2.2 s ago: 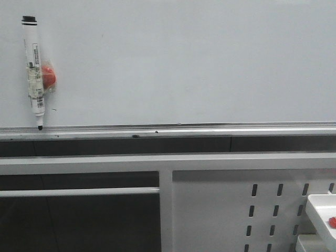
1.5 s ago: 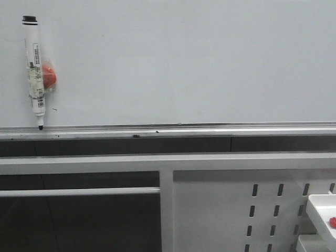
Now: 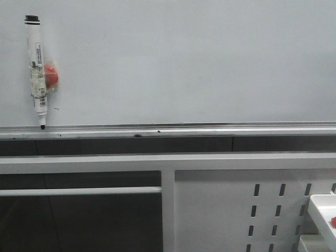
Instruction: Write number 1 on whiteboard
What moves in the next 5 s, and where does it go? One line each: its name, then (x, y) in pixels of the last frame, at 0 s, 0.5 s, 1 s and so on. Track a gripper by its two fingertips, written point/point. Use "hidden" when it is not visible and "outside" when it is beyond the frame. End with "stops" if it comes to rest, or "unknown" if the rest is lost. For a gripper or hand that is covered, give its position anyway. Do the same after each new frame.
white marker with taped red magnet: (36, 72) (36, 72) (36, 72) (36, 72) (36, 64) (49, 34) (38, 25) (17, 33) (13, 35) (12, 35) (12, 46)
left gripper: outside outside (51, 102)/(29, 94) (57, 108)/(33, 101) (55, 104)/(38, 97) (71, 88)/(56, 75) (66, 94)/(62, 71) (47, 98)/(44, 75) (43, 99)/(41, 77) (42, 99)/(39, 77) (37, 110)/(34, 88)

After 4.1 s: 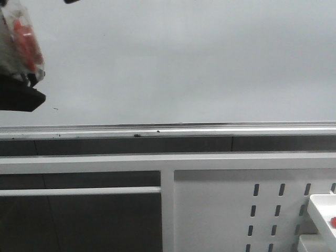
white marker with taped red magnet: (13, 35) (12, 35) (12, 49) (12, 60) (9, 47) hidden hidden hidden hidden hidden (160, 1)
left gripper: (43, 99)/(41, 77) (41, 99)/(39, 77) (36, 113)/(32, 91) (32, 125)/(28, 103) outside outside outside outside outside outside outside

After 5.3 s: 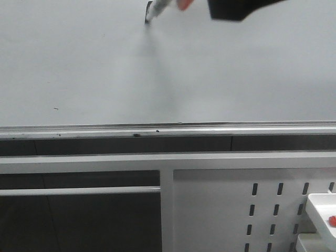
white marker with taped red magnet: (169, 2) (173, 94) (121, 63) (43, 18) hidden hidden hidden hidden (8, 5) (62, 17) (105, 26)

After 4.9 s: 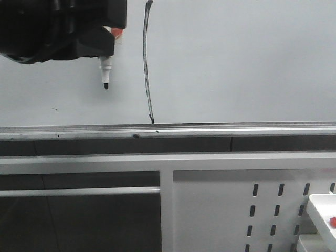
white marker with taped red magnet: (106, 27) (99, 23) (103, 21) stops
left gripper: (111, 45)/(99, 40) (104, 40)/(92, 37) (108, 41)/(96, 37) (111, 36)/(94, 34) (113, 30)/(92, 31) (116, 25)/(90, 29) (129, 21)/(81, 33) outside outside outside outside

